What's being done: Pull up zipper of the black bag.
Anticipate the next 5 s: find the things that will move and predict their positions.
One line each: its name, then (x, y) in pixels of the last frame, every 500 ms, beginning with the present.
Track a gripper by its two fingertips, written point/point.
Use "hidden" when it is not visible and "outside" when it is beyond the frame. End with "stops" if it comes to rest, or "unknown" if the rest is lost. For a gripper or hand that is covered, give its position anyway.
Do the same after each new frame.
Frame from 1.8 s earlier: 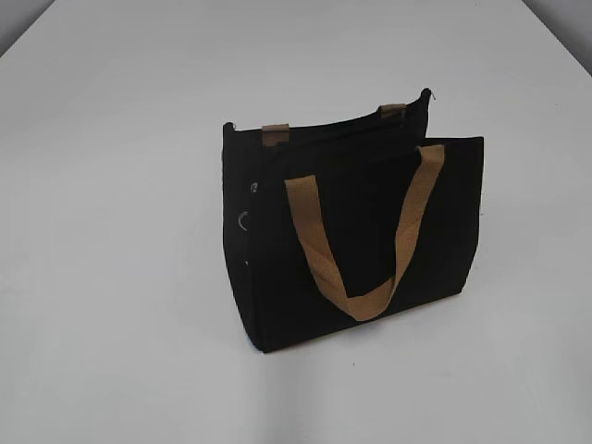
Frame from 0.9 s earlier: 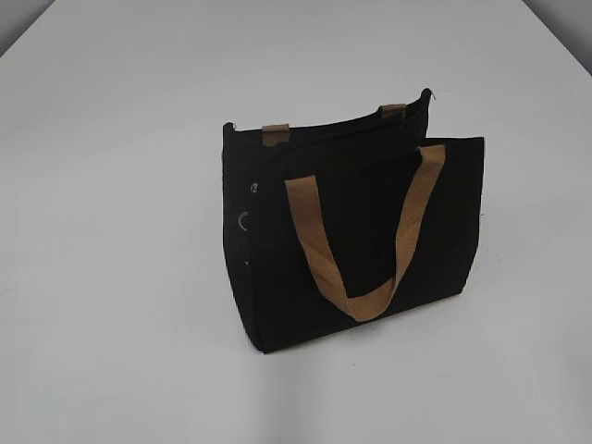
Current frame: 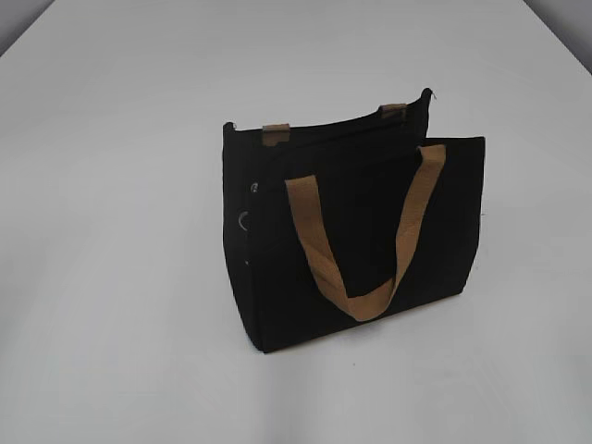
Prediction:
robot's left gripper: outside outside (128, 161)/(149, 164) (191, 233)/(215, 247) (223, 226)/(251, 244) (247, 221)/(263, 232) (239, 216)/(239, 216) (202, 206)/(202, 206) (185, 194)/(186, 194) (179, 172)/(179, 172) (176, 163)/(176, 163)
robot's right gripper: outside outside outside (575, 133)/outside (575, 133)/outside (556, 139)/outside (435, 87)/(489, 39) (273, 168)/(303, 118) (227, 199)/(241, 155) (228, 206)/(243, 170) (230, 204)/(247, 176)

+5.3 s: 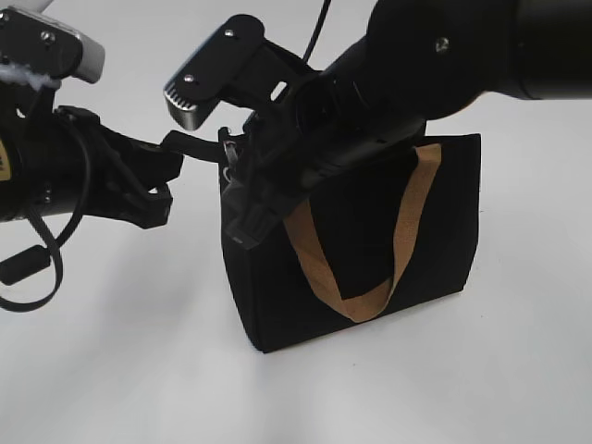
black tote bag with tan handles: (348, 223) (334, 219) (327, 223) (327, 225) (328, 226) (327, 225) (325, 223) (323, 228) (320, 236) (319, 239) (323, 237)
robot's left gripper: (175, 163)/(176, 163) (165, 192)/(165, 192) (164, 193)/(164, 193) (168, 171)/(168, 171) (169, 168)/(169, 168) (163, 154)/(163, 154) (159, 167)/(159, 167) (153, 189)/(153, 189) (142, 225)/(142, 225) (135, 247)/(135, 247) (140, 236)/(140, 236)
robot's right gripper: (235, 197)/(244, 181) (241, 190)/(250, 174) (256, 192)/(265, 178) (227, 195)/(245, 169) (223, 190)/(242, 163) (227, 199)/(247, 174) (225, 194)/(240, 178) (240, 196)/(240, 196) (279, 180)/(279, 180) (371, 144)/(371, 144) (431, 129)/(431, 129)

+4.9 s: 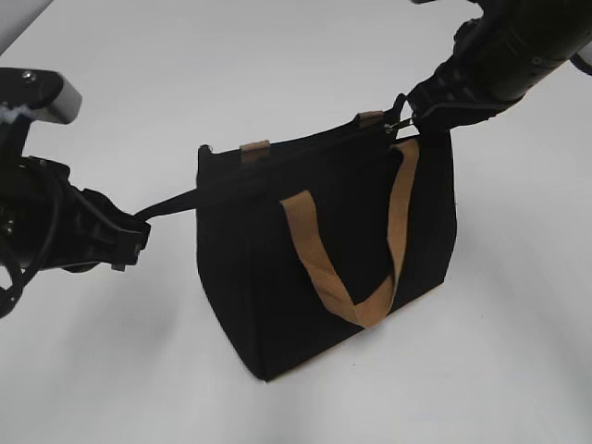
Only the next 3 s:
robot's left gripper: (139, 237)/(139, 237) (114, 233)/(134, 240) outside outside stops
robot's right gripper: (430, 129)/(430, 129) (453, 153)/(503, 137) (558, 291)/outside outside outside stops

